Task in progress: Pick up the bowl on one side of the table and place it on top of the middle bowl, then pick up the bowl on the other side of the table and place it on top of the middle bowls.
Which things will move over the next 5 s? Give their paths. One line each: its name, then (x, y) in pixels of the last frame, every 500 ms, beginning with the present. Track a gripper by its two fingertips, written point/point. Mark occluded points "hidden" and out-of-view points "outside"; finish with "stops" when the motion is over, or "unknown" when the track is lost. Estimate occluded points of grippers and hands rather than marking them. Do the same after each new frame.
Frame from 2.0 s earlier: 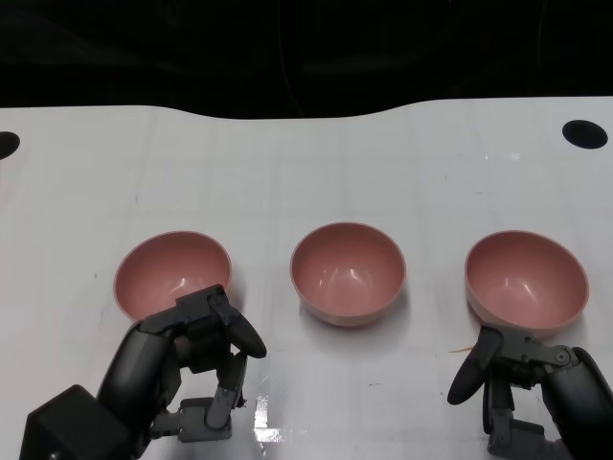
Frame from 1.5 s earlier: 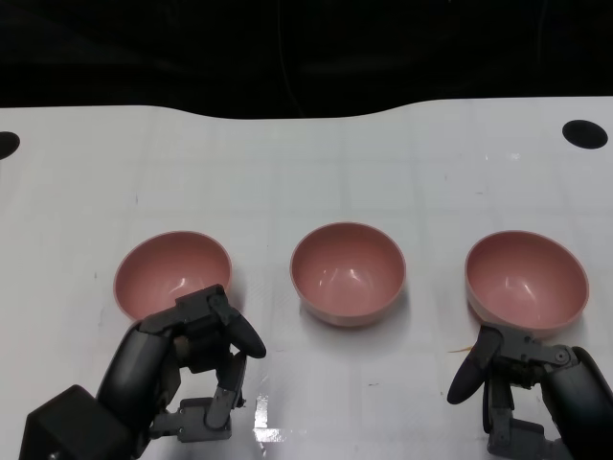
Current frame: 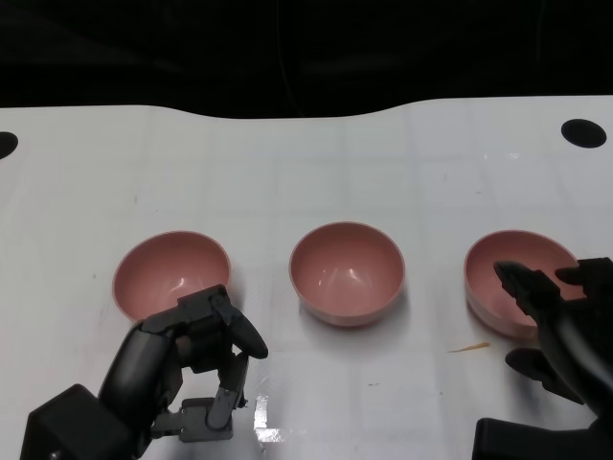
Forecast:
pink bowl: (526, 285) (527, 283) (525, 244) (449, 185) (372, 215) (365, 247) (359, 257) (355, 263) stops
left gripper: (244, 354)/(265, 356) (245, 354)/(266, 356) (245, 357)/(266, 359) (247, 360)/(268, 362) (249, 363)/(270, 365) (256, 362)/(277, 364) (261, 363)/(282, 366) (262, 363)/(284, 366) (261, 363)/(283, 366) (257, 360)/(278, 363) (252, 355)/(272, 358)
right gripper: (506, 358)/(495, 265) (500, 346)/(486, 293) (486, 302)/(484, 267) (422, 252)/(418, 217) (363, 280)/(352, 245) (360, 304)/(347, 271) (355, 315)/(336, 286) (351, 323)/(323, 266) (349, 331)/(322, 245) (382, 335)/(350, 266) (433, 344)/(391, 314)

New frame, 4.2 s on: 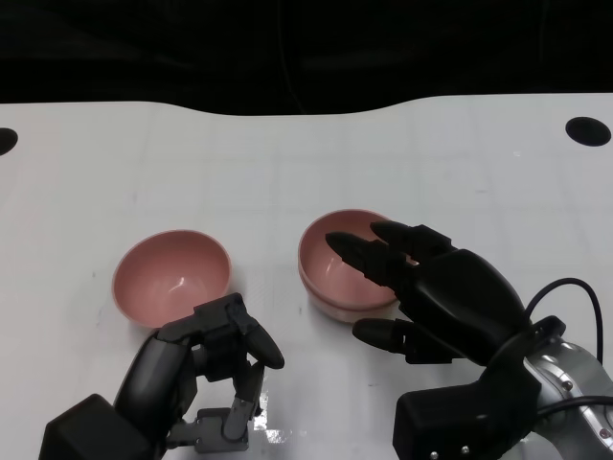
pink bowl: (172, 283) (172, 283) (172, 283) (172, 283) (172, 283) (179, 273) (213, 226) (247, 179) (324, 175) (379, 255) (359, 258)
left gripper: (260, 363)/(282, 366) (255, 358)/(276, 361) (253, 353)/(272, 346) (252, 355)/(265, 287) (215, 365)/(220, 225) (202, 345)/(223, 244) (231, 298)/(245, 223) (260, 252)/(267, 202) (317, 247)/(328, 212) (328, 277)/(349, 255) (321, 290)/(375, 237)
right gripper: (352, 330)/(326, 238) (403, 339)/(367, 286) (453, 349)/(408, 337) (497, 363)/(447, 392) (495, 365)/(457, 401) (489, 368)/(451, 403) (484, 367)/(447, 403) (480, 366)/(442, 403) (478, 368)/(441, 405) stops

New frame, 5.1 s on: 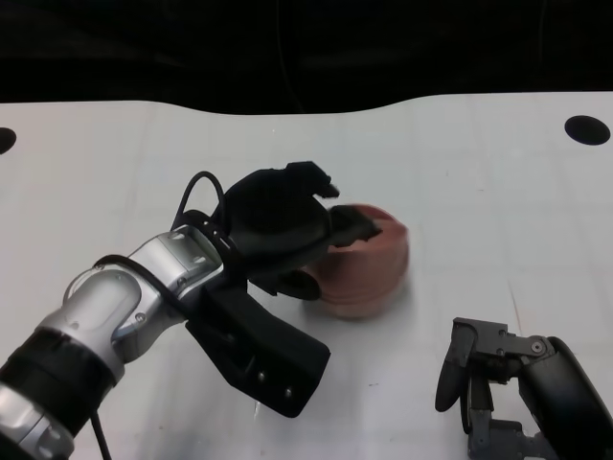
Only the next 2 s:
left gripper: (320, 291)/(381, 231) (319, 304)/(353, 202) (311, 322)/(308, 199) (270, 337)/(281, 296) (243, 352)/(265, 347)
right gripper: (477, 372)/(439, 409) (479, 372)/(441, 409) (481, 371)/(443, 409) (482, 371)/(444, 408) (491, 372)/(451, 407)

